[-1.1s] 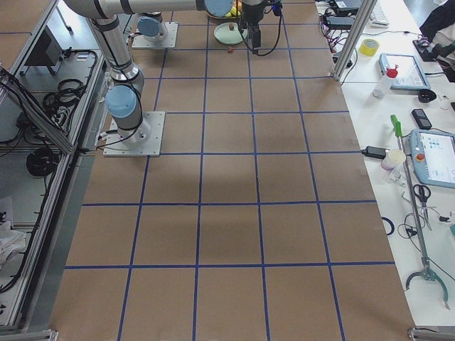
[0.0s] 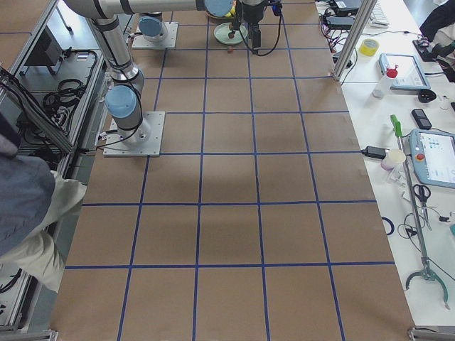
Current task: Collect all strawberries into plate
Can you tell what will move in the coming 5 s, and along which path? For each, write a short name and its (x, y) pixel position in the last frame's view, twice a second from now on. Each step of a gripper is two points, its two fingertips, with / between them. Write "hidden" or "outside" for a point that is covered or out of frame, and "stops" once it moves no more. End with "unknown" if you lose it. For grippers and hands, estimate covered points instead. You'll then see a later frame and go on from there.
robot's left gripper: (231, 27)/(231, 34) (236, 22)/(235, 31) (238, 26)/(235, 35) (239, 31)/(231, 36) (236, 36)/(224, 38) (236, 40)/(224, 41) (236, 46)/(224, 47) (234, 49)/(222, 49) (231, 49)/(221, 50) (229, 50)/(224, 50) (237, 45)/(232, 45)

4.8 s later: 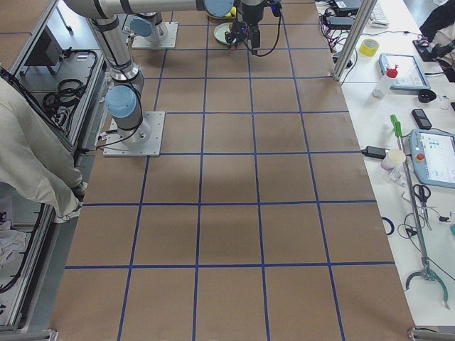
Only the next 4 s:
robot's left gripper: (233, 48)/(228, 48) (244, 36)/(239, 37) (240, 26)/(236, 26) (238, 26)/(232, 27) (241, 16)/(234, 22) outside/(241, 4) outside outside outside

